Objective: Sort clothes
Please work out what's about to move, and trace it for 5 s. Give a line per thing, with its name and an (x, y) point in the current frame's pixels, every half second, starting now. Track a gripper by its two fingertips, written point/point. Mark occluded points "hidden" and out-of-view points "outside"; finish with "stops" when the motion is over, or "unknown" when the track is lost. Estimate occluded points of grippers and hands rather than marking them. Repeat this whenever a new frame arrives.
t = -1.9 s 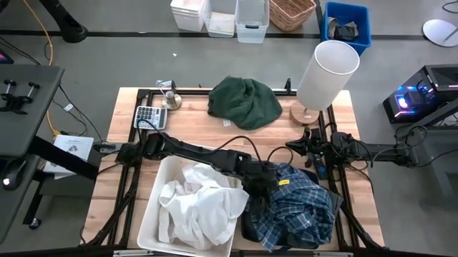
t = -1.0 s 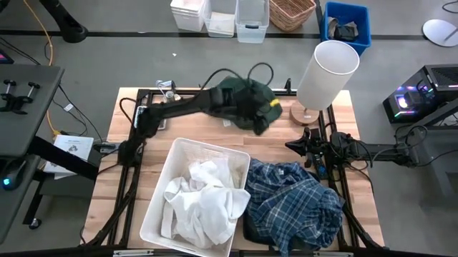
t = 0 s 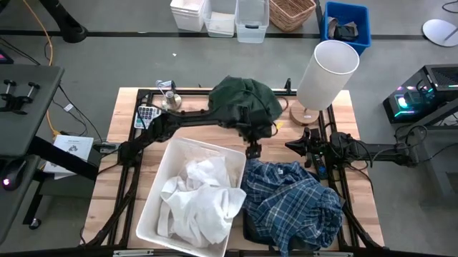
white plastic basket: (192, 195) (190, 196) (188, 196) (188, 196) (181, 197) (177, 198) stops
white clothes: (200, 201) (197, 202) (195, 203) (195, 203) (190, 203) (186, 203) stops
left gripper: (250, 154)/(253, 154) (235, 148)/(238, 148) (235, 139)/(238, 138) (238, 150)/(241, 149) (224, 157)/(228, 156) (223, 156)/(228, 155) (232, 161)/(239, 158) (241, 166)/(250, 162) (252, 156)/(259, 152) (266, 166)/(269, 164) (272, 201)/(275, 199)

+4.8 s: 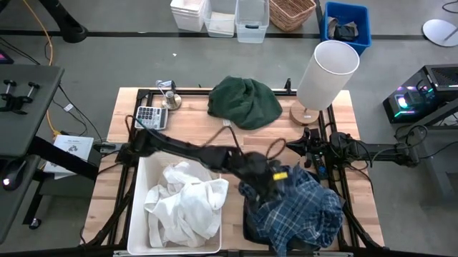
white plastic basket: (176, 198) (179, 199) (182, 199) (182, 199) (182, 199) (182, 199) (180, 195) (178, 190) (178, 190) (177, 189) (175, 187)
white clothes: (185, 203) (188, 205) (191, 206) (191, 206) (191, 206) (191, 206) (189, 202) (187, 196) stops
blue plaid shirt: (293, 206) (290, 207) (288, 207) (284, 206) stops
left gripper: (275, 199)/(278, 197) (268, 205)/(272, 203) (260, 211)/(266, 209) (256, 206)/(271, 198) (252, 212)/(270, 208) (243, 161)/(259, 154) (238, 121)/(253, 110) (239, 120)/(254, 107) (238, 119)/(250, 104) (237, 118)/(244, 108) (243, 110)/(246, 107)

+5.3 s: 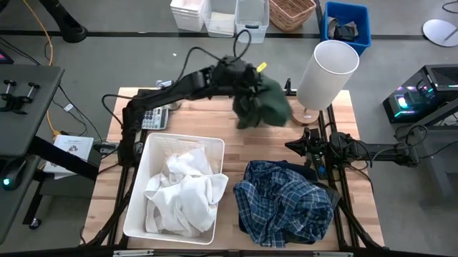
white plastic basket: (175, 187) (175, 187) (175, 187) (178, 188) (181, 189) stops
dark green garment: (261, 101) (259, 173) (276, 186) (289, 195) (290, 204) (287, 206) stops
left gripper: (253, 99)/(256, 96) (254, 142)/(257, 139) (279, 156)/(281, 153) (303, 179)/(305, 176) (301, 193)/(308, 188) (282, 195)/(295, 186) (263, 190)/(281, 178) (245, 160)/(256, 146) (213, 131)/(219, 117) (179, 117)/(184, 105) (181, 127)/(185, 116)

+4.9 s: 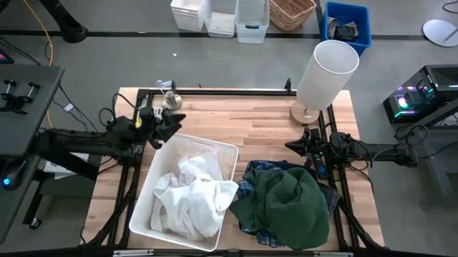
white plastic basket: (185, 190) (185, 190) (185, 190) (185, 190) (185, 190) (185, 190) (184, 202) (180, 206) (178, 208) (176, 209) (173, 212)
white clothes: (192, 197) (192, 197) (192, 197) (192, 197) (192, 197) (192, 197) (192, 208) (188, 211) (186, 213) (184, 214) (180, 216)
left gripper: (181, 126)/(186, 116) (179, 129)/(181, 118) (172, 127)/(175, 116) (165, 118)/(168, 111) (159, 109)/(161, 105) (167, 111)/(168, 108) (185, 128)/(185, 126) (183, 131)/(183, 129) (182, 131)/(182, 129) (181, 135)/(181, 133) (180, 143)/(180, 141)

